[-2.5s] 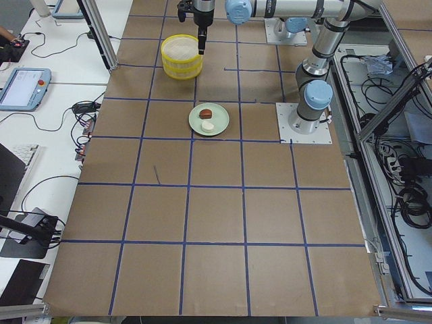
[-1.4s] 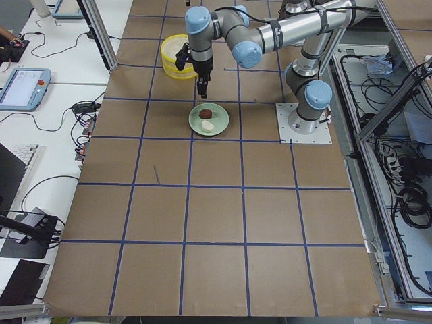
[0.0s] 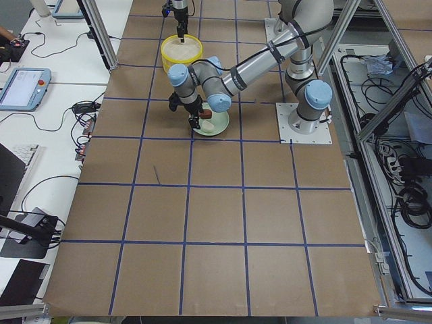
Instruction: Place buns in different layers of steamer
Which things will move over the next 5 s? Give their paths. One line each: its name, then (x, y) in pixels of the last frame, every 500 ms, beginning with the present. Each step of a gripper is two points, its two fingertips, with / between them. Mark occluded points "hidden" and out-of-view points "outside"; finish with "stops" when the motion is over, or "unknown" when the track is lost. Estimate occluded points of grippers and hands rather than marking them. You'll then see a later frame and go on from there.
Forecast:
white bun: (207, 126) (208, 126) (209, 126) (208, 124) (202, 114) (191, 91) (180, 69) (173, 57) (172, 58) (172, 59) hidden
yellow steamer layer: (182, 52) (181, 48) (180, 45) (179, 37) (177, 24) (180, 23) (182, 21) (182, 23) (179, 27) (176, 32) (177, 38)
robot's left gripper: (200, 128)/(202, 113) (200, 129)/(203, 114) (204, 130)/(206, 118) (207, 126)/(207, 123) (199, 111)/(199, 110) (186, 69)/(186, 68) (176, 53)/(176, 52) (175, 55)/(175, 47) (171, 64)/(175, 52) (182, 100)/(184, 87) (194, 125)/(195, 110)
robot's right gripper: (183, 43)/(186, 35) (184, 43)/(185, 40) (185, 39)/(185, 39) (183, 27)/(183, 26) (180, 14)/(181, 13) (182, 10)/(182, 9) (184, 10)/(184, 9) (185, 11)/(185, 10) (184, 11)/(184, 10) (183, 19)/(184, 19) (183, 33)/(183, 32)

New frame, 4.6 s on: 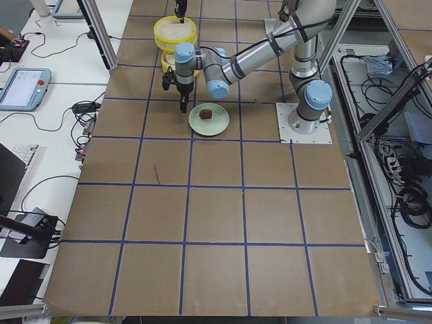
brown bun: (205, 113) (205, 113) (206, 113) (206, 113) (205, 101) (203, 86) (198, 68) (192, 55) (187, 47) (182, 45) (177, 44)
yellow steamer layer: (175, 34) (177, 40) (179, 46) (180, 52) stops
robot's left gripper: (184, 110)/(187, 97) (197, 125)/(198, 111) (200, 121)/(200, 107) (202, 118)/(202, 108) (201, 110)/(201, 109) (198, 86)/(198, 84) (194, 64)/(194, 62) (189, 55)/(189, 54) (183, 48)/(182, 47) (180, 47)/(175, 35) (175, 61)/(176, 46)
robot's right gripper: (183, 23)/(183, 22) (183, 35)/(184, 35) (185, 40)/(186, 39) (188, 41)/(188, 40) (187, 41)/(188, 40) (187, 40)/(188, 39) (188, 41)/(188, 40) (186, 40)/(188, 36) (182, 15)/(187, 7) outside outside

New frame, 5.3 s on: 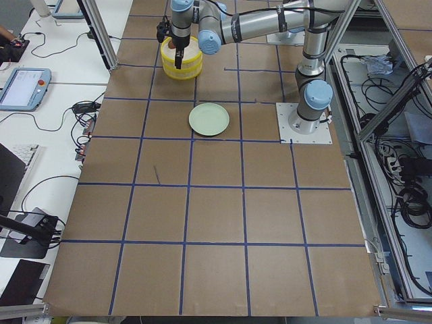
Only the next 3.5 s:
robot's left gripper: (180, 69)/(182, 55) (202, 69)/(203, 54) (209, 67)/(209, 52) (209, 67)/(209, 52) (210, 64)/(211, 50) (211, 62)/(213, 47) stops

